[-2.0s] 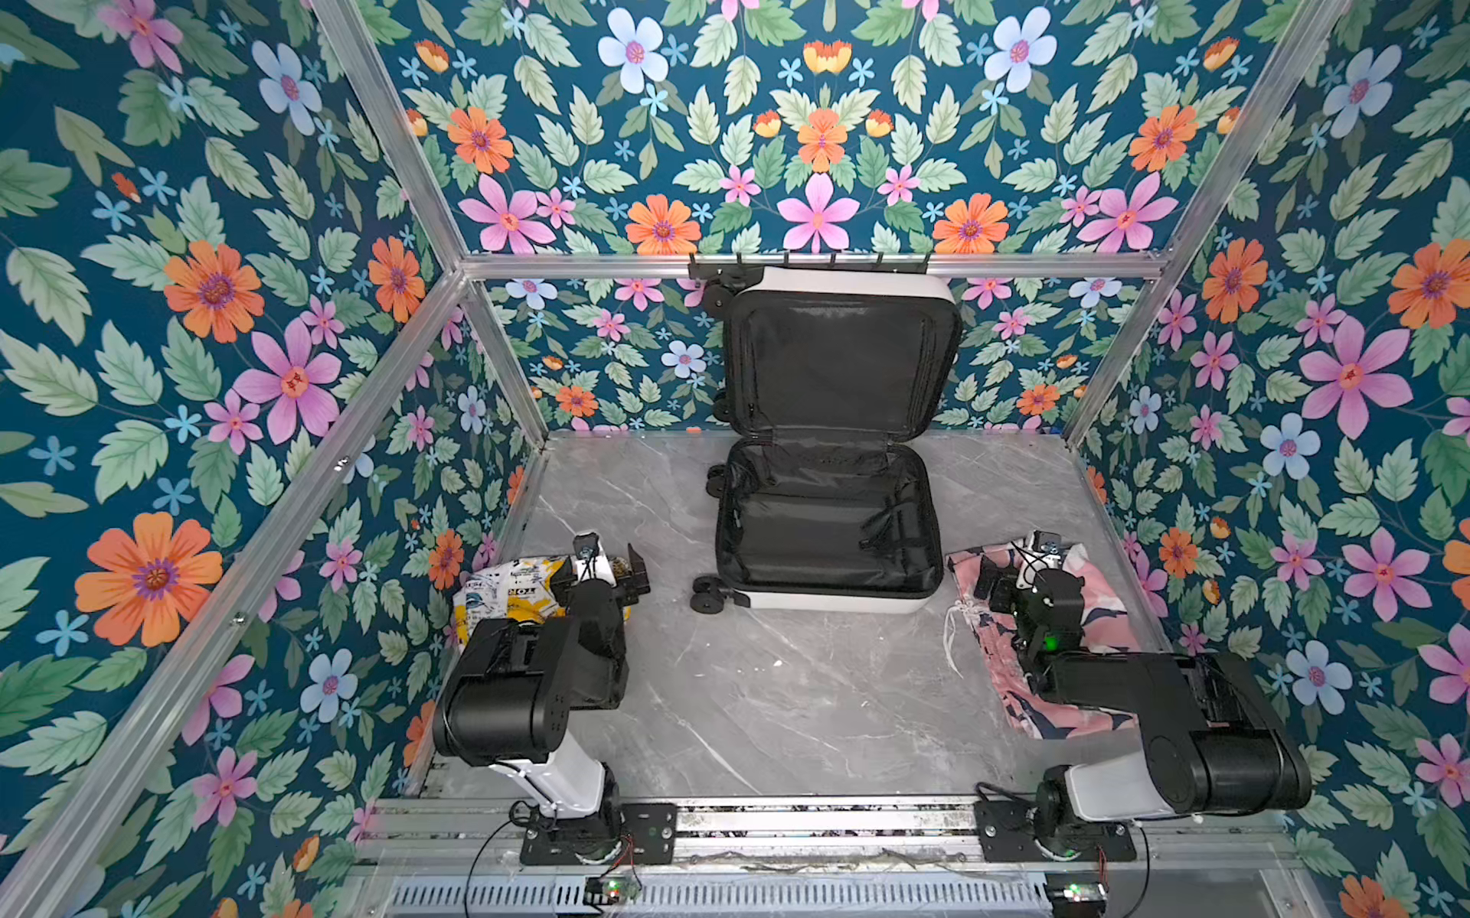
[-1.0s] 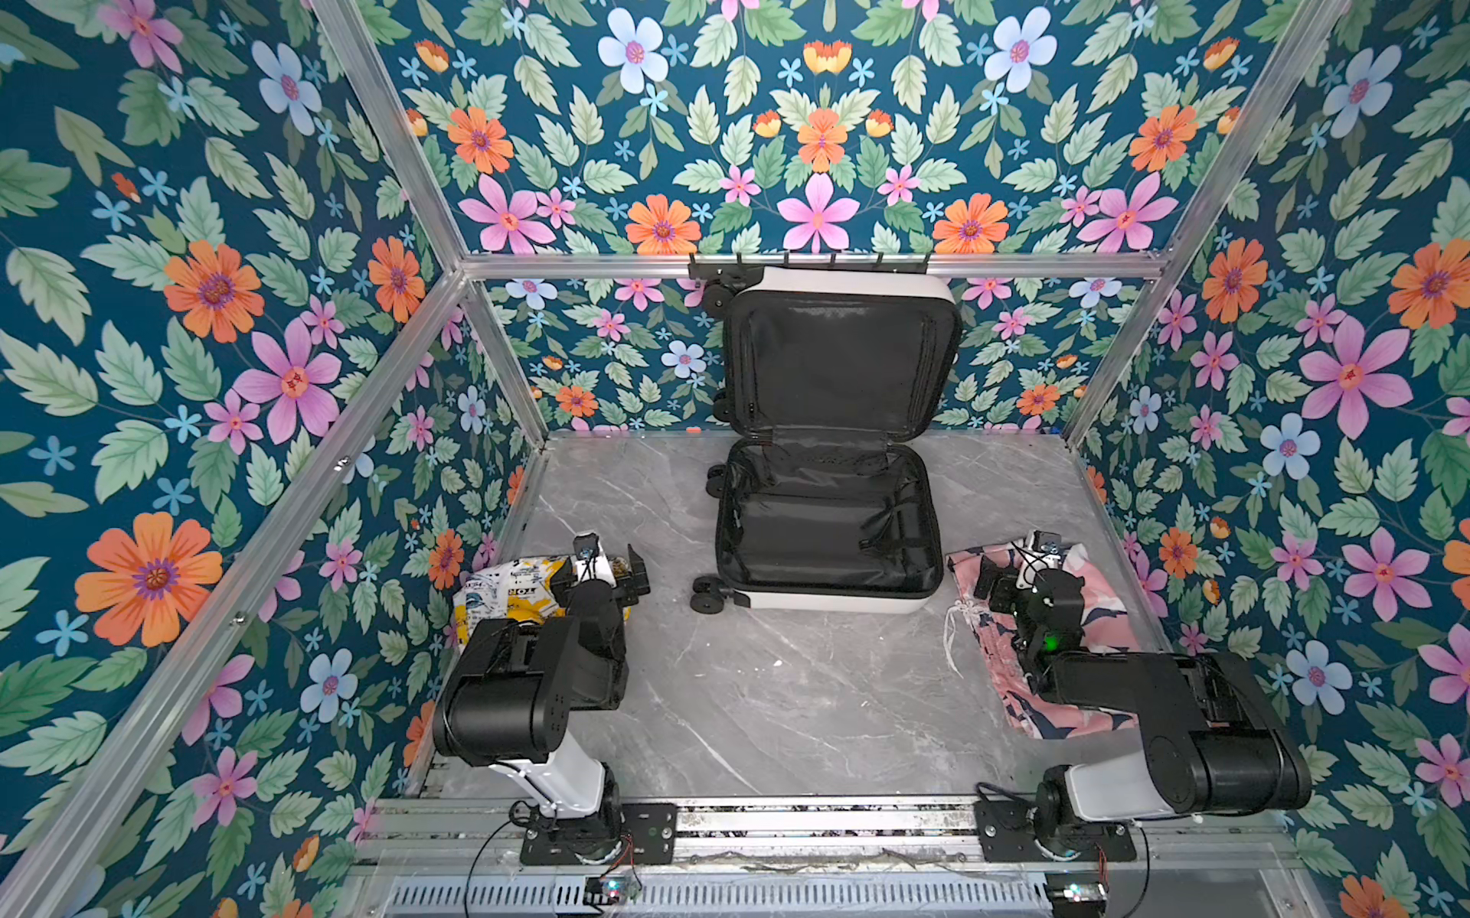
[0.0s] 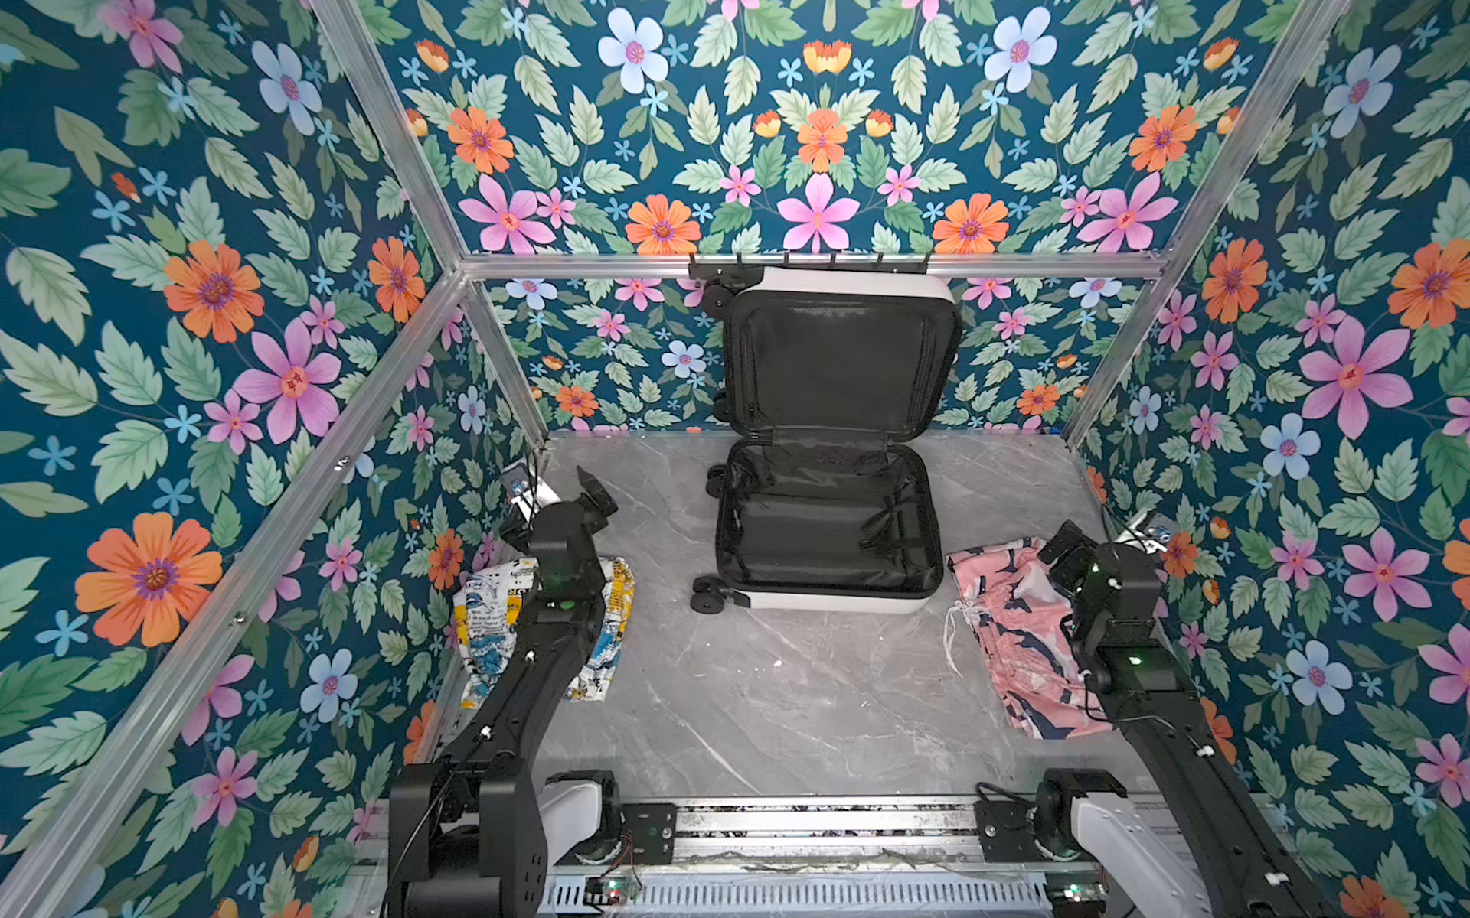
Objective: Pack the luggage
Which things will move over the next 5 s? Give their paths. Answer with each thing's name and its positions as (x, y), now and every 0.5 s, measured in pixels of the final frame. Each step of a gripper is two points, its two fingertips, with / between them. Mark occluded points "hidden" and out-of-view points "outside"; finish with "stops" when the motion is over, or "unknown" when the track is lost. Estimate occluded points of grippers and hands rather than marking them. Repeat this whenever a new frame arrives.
pink patterned shorts: (1054, 638) (1054, 638) (1054, 638) (1054, 638) (1054, 638) (1051, 635) (1050, 633) (1043, 622) (1032, 601) (1040, 583) (999, 500)
robot's left gripper: (519, 505)/(575, 472) (649, 538)/(685, 512) (836, 562)/(882, 562) (926, 565)/(974, 579) (918, 531)/(964, 540) (902, 522)/(946, 525) (892, 515)/(935, 515) (880, 503)/(922, 500) (864, 490)/(905, 484) (848, 481)/(887, 473) (833, 486)/(869, 476)
robot's right gripper: (1066, 525)/(1125, 561) (1021, 562)/(1057, 591) (1055, 570)/(1085, 613) (1113, 632)/(1138, 686) (1073, 684)/(1084, 744) (1073, 679)/(1081, 736) (1069, 679)/(1078, 724) (1073, 686)/(1079, 713) (1083, 661)/(1084, 663) (1094, 580)/(1095, 581) (1018, 460)/(1019, 461)

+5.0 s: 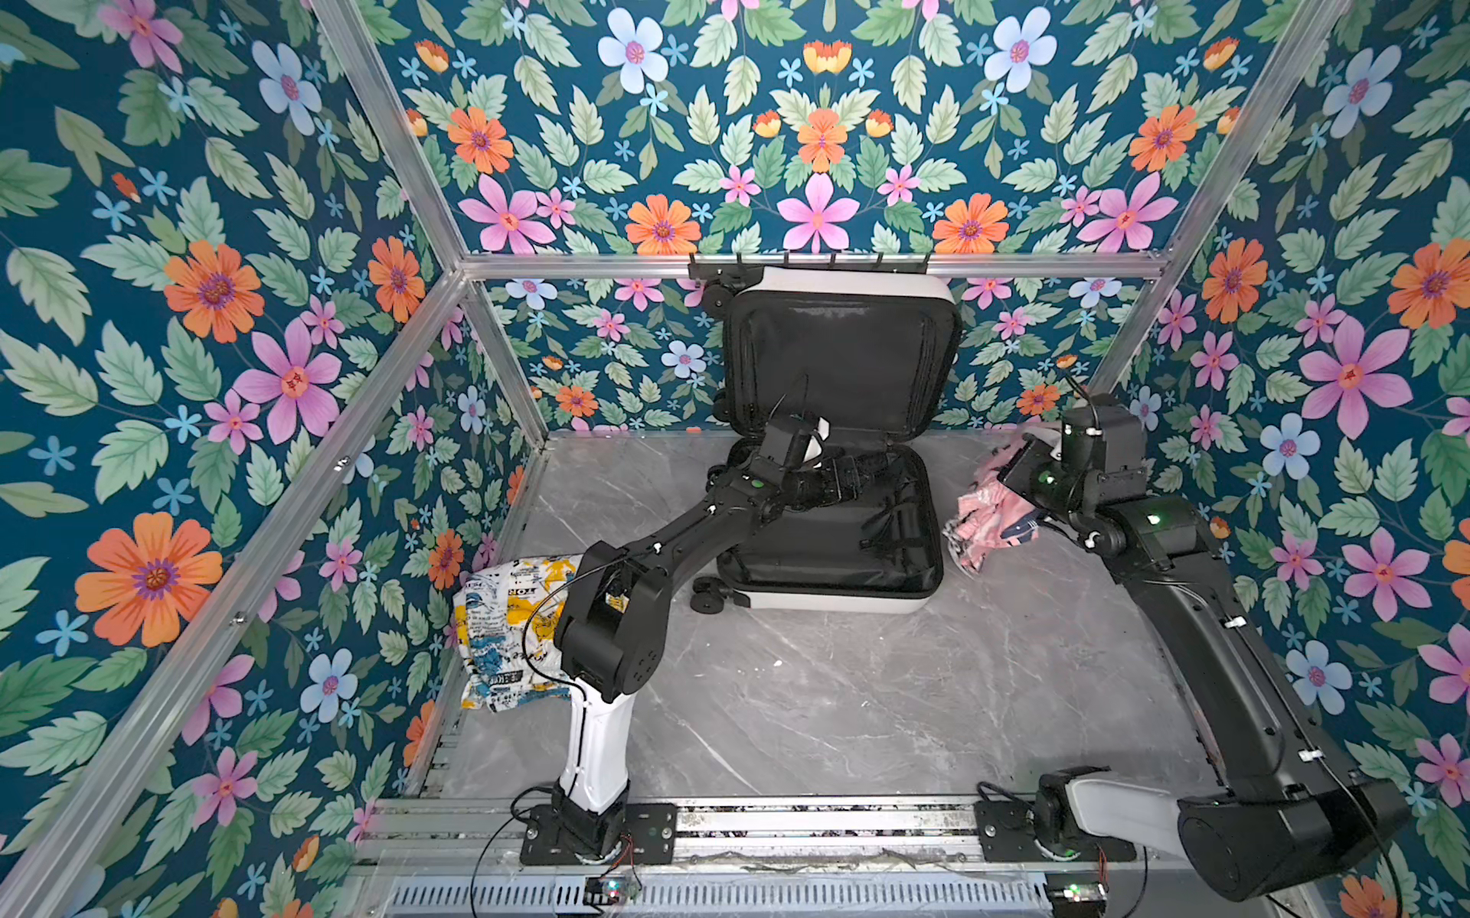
pink patterned shorts: (999, 500) (877, 434) (808, 399) (784, 397) (777, 398) (783, 406) (795, 431) (795, 491) (793, 531) stops
robot's left gripper: (833, 486)/(869, 476) (778, 503)/(804, 478) (761, 489)/(754, 456) (776, 465)/(756, 435) (788, 461)/(765, 432) (768, 446)/(767, 445) (728, 424)/(727, 423) (742, 459)/(742, 459) (747, 502)/(747, 502) (728, 514)/(745, 498) (650, 509)/(677, 491)
robot's right gripper: (1018, 460)/(1019, 461) (886, 383)/(887, 384) (813, 332)/(814, 333) (797, 332)/(798, 333) (784, 329)/(784, 329) (795, 341)/(796, 342) (839, 391)/(840, 392) (844, 462)/(845, 462) (843, 516)/(844, 516) (849, 518)/(871, 529) (874, 492)/(904, 504)

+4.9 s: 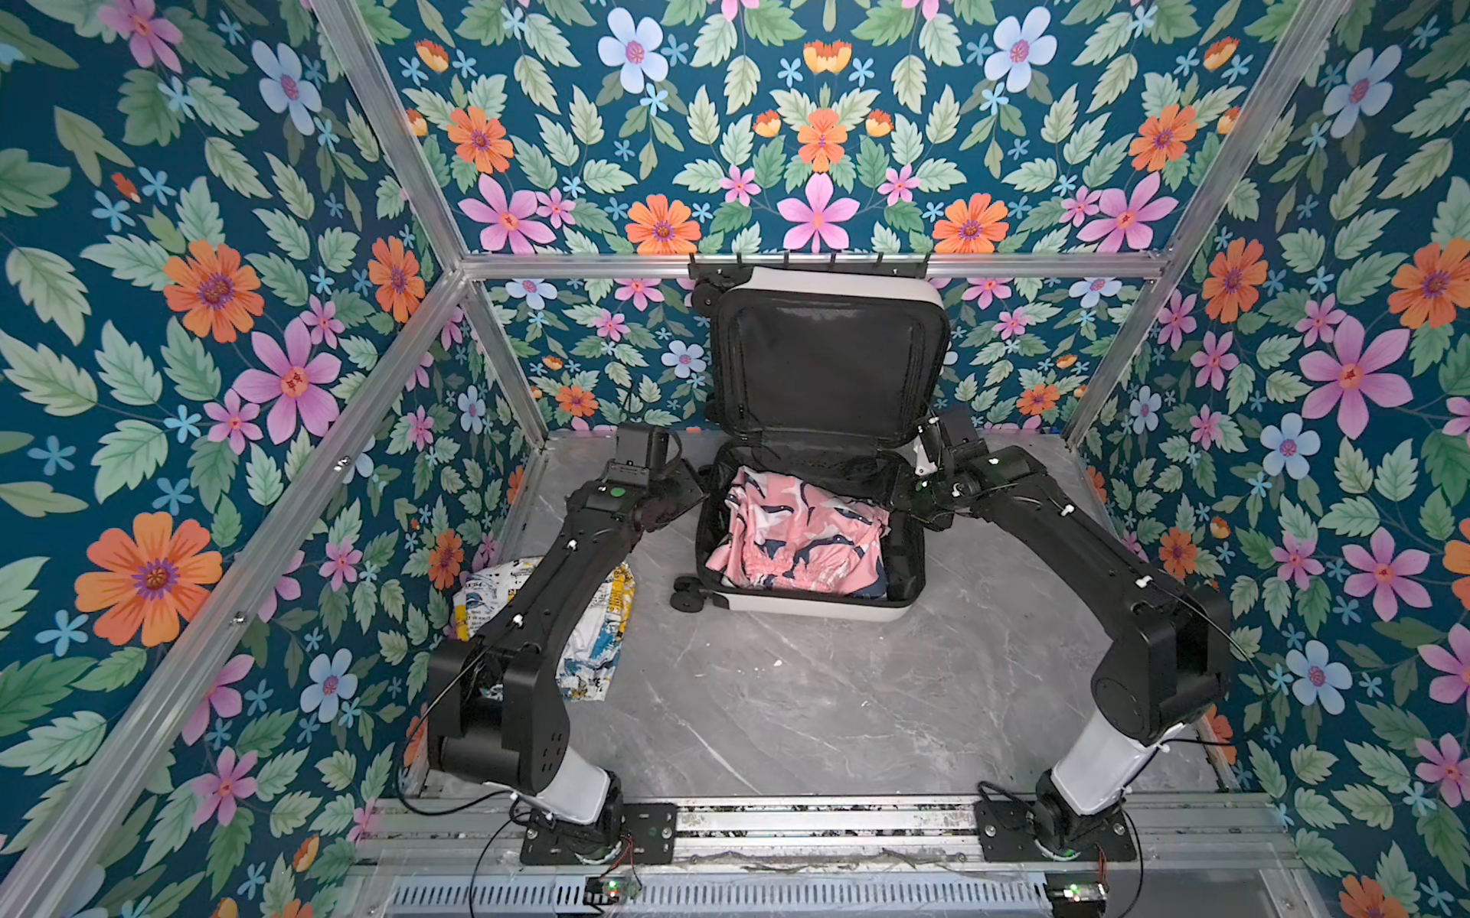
white, yellow and blue printed shorts: (542, 629) (542, 629) (546, 633) (563, 655) (613, 673) (709, 687) (786, 698) (786, 698) (786, 698) (788, 703) (792, 710)
robot's left gripper: (675, 500)/(699, 482) (596, 613)/(631, 593) (593, 641)/(625, 621) (606, 650)/(607, 649) (654, 701)/(654, 701) (759, 703)/(760, 703) (825, 678)/(857, 676) (705, 653)/(758, 632) (696, 694)/(741, 666) (721, 681)/(747, 665) (726, 685)/(746, 673)
robot's right gripper: (876, 499)/(906, 512) (810, 508)/(842, 511) (810, 538)/(842, 539) (829, 554)/(858, 556) (846, 575)/(876, 578) (872, 577)/(900, 585) (895, 596)/(925, 608) (867, 641)/(897, 656) (843, 652)/(872, 665) (840, 653)/(867, 663) (873, 661)/(902, 672)

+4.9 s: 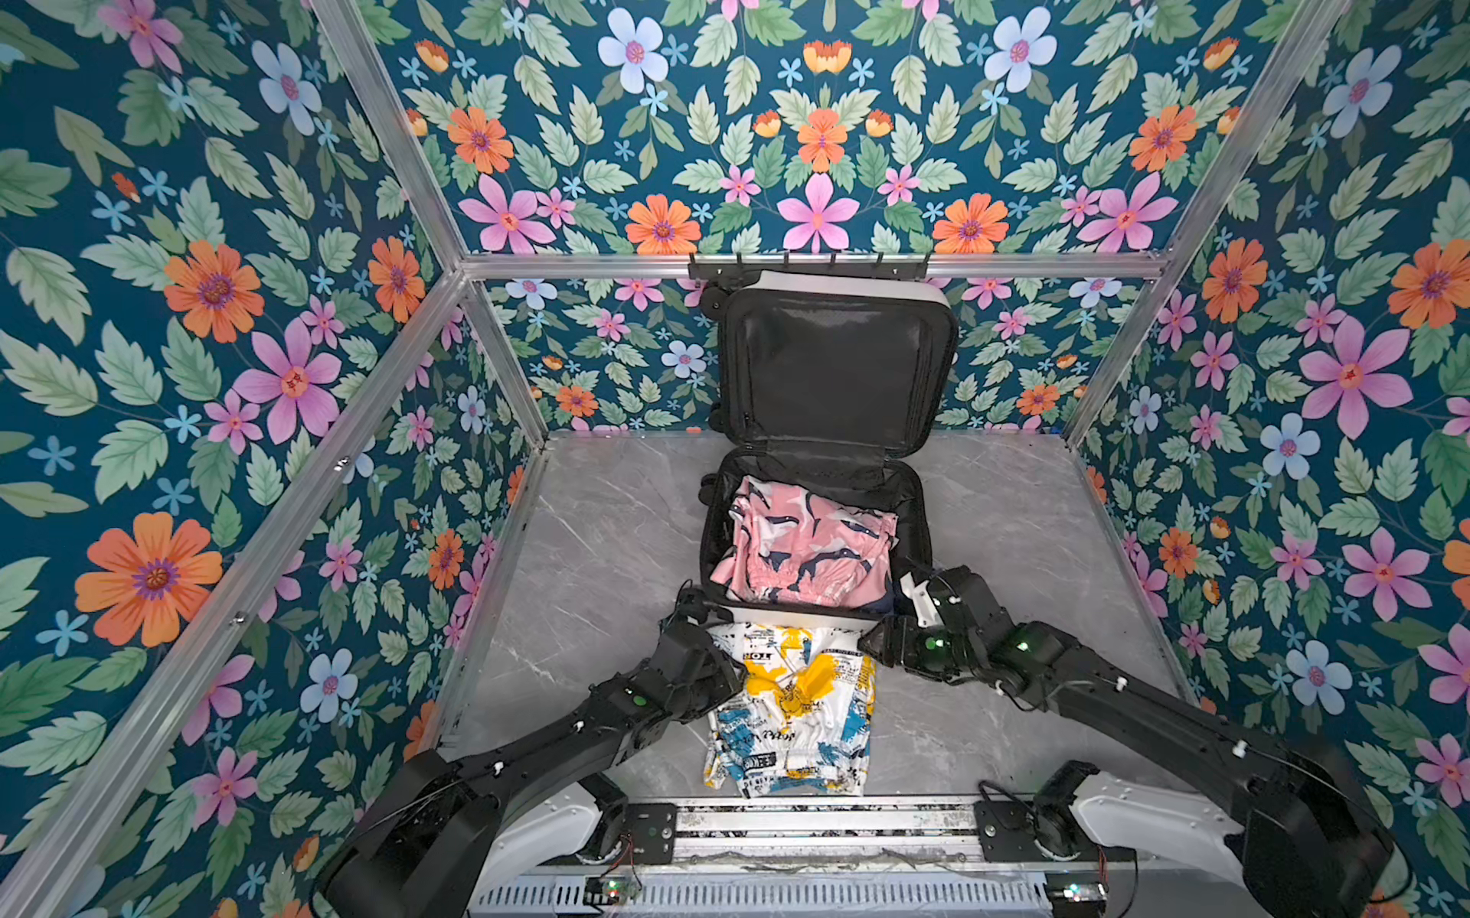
white, yellow and blue printed shorts: (790, 709) (798, 714) (803, 717) (806, 718) (804, 698) (813, 627) (820, 556) (818, 533) (811, 539) stops
robot's left gripper: (723, 686)/(743, 672) (737, 691)/(755, 682) (745, 693)/(759, 687) (751, 696)/(760, 692) (758, 668)/(759, 667) (775, 586)/(776, 585) (786, 508)/(787, 508) (776, 502)/(777, 502) (772, 513)/(773, 513) (743, 494)/(769, 481) (715, 394)/(739, 376)
robot's right gripper: (859, 646)/(888, 656) (889, 706)/(916, 723) (868, 698)/(890, 713) (855, 701)/(865, 708) (857, 668)/(858, 668) (880, 618)/(880, 618) (887, 518)/(887, 519) (872, 510)/(872, 510) (872, 527)/(873, 528) (878, 505)/(894, 520) (930, 412)/(947, 433)

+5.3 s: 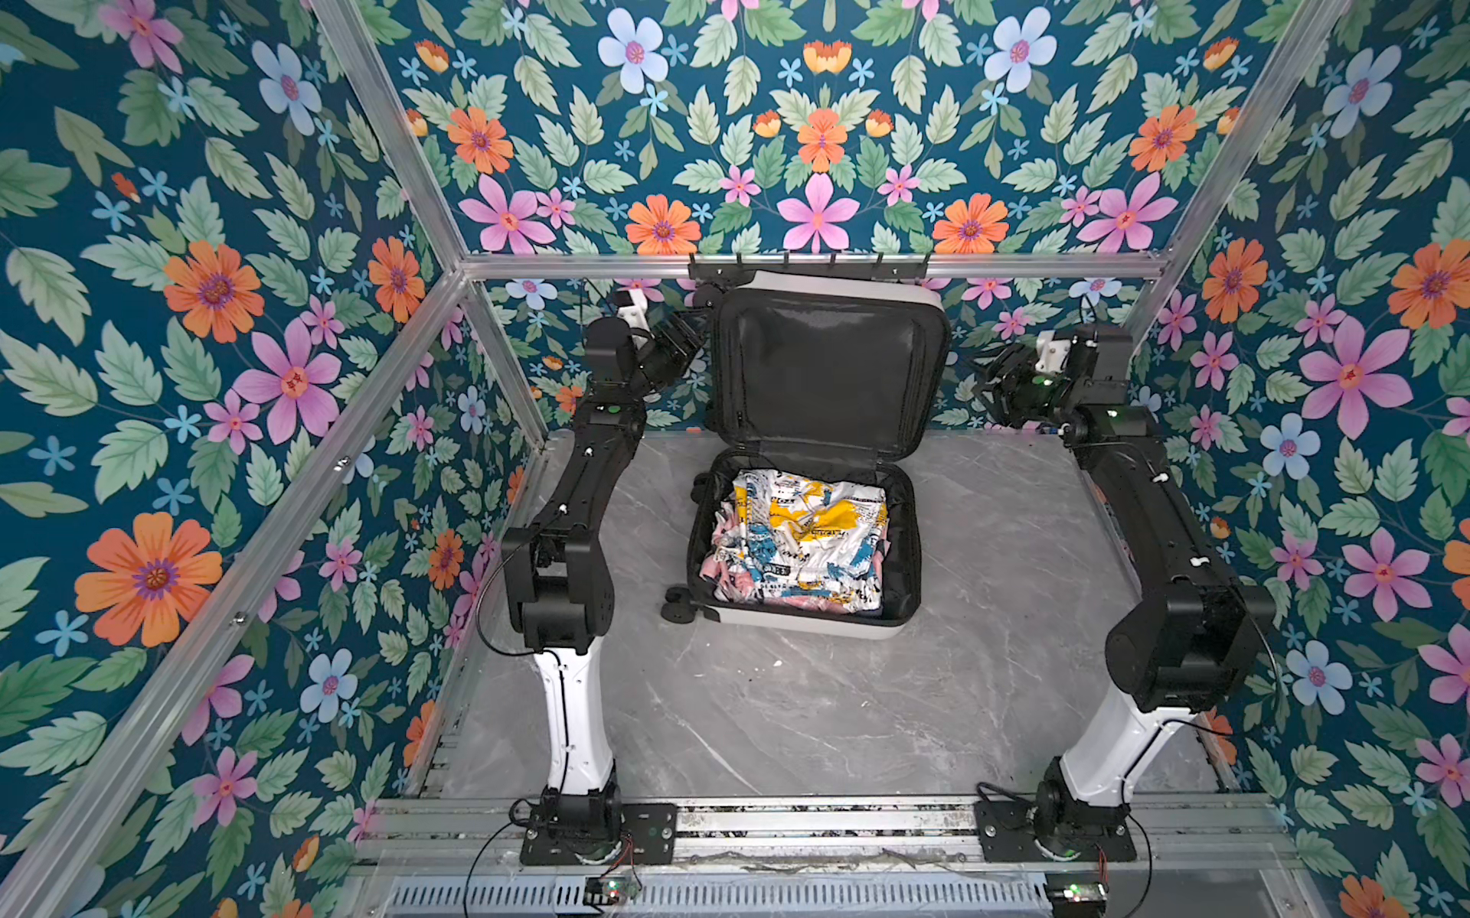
white hard-shell suitcase: (813, 454) (813, 454) (814, 457) (814, 488) (809, 517) (802, 532) (848, 528) (852, 493) (852, 493) (852, 493) (877, 500)
robot's left gripper: (695, 331)/(708, 308) (695, 323)/(700, 301) (711, 328)/(716, 307) (699, 379)/(707, 361) (607, 544)/(630, 512) (648, 550)/(668, 527) (718, 585)/(742, 573) (776, 600)/(804, 595) (665, 464)/(685, 454) (699, 445)/(714, 437) (748, 500)/(763, 497)
robot's right gripper: (967, 356)/(975, 385) (962, 307)/(962, 331) (944, 308)/(944, 330) (951, 348)/(954, 369) (974, 478)/(988, 503) (939, 605)/(952, 617) (941, 610)/(962, 628) (936, 548)/(954, 565) (940, 576)/(954, 592) (933, 561)/(950, 579) (961, 533)/(978, 553)

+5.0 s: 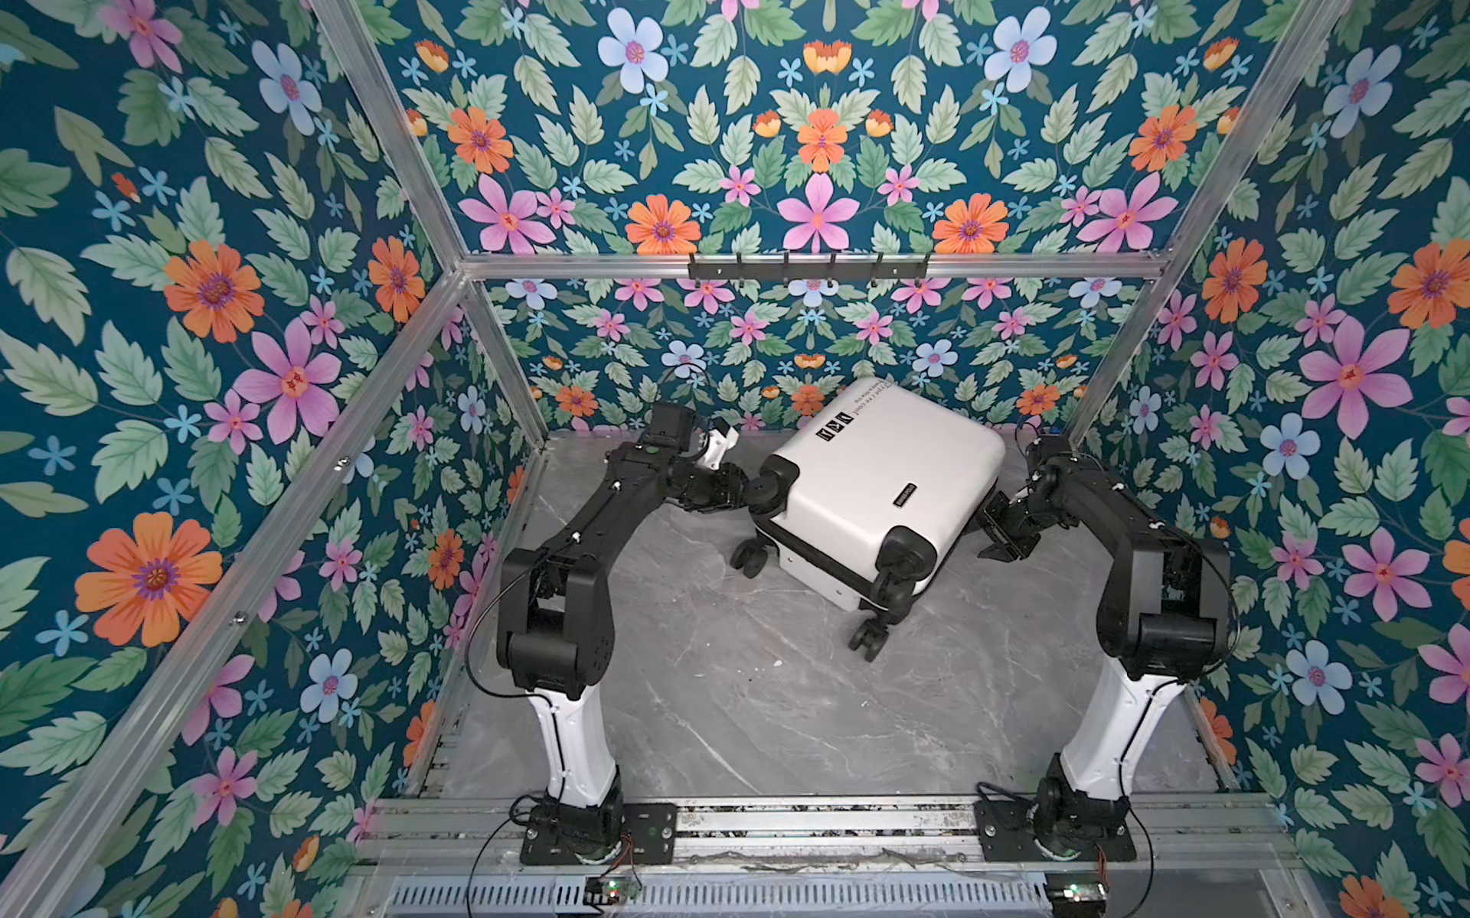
white hard-shell suitcase: (877, 500) (853, 507) stops
robot's left gripper: (748, 500)/(763, 497) (760, 567)/(778, 566) (760, 571)/(780, 570) (679, 517)/(733, 509) (651, 454)/(707, 444) (679, 565)/(700, 554) (714, 600)/(714, 573) (740, 568)/(733, 552) (739, 593)/(737, 572) (742, 571)/(738, 556) (743, 575)/(741, 566)
robot's right gripper: (961, 533)/(978, 553) (926, 512)/(942, 528) (935, 507)/(953, 529) (992, 548)/(1013, 573) (996, 561)/(1020, 578) (873, 565)/(900, 570) (785, 583)/(814, 583) stops

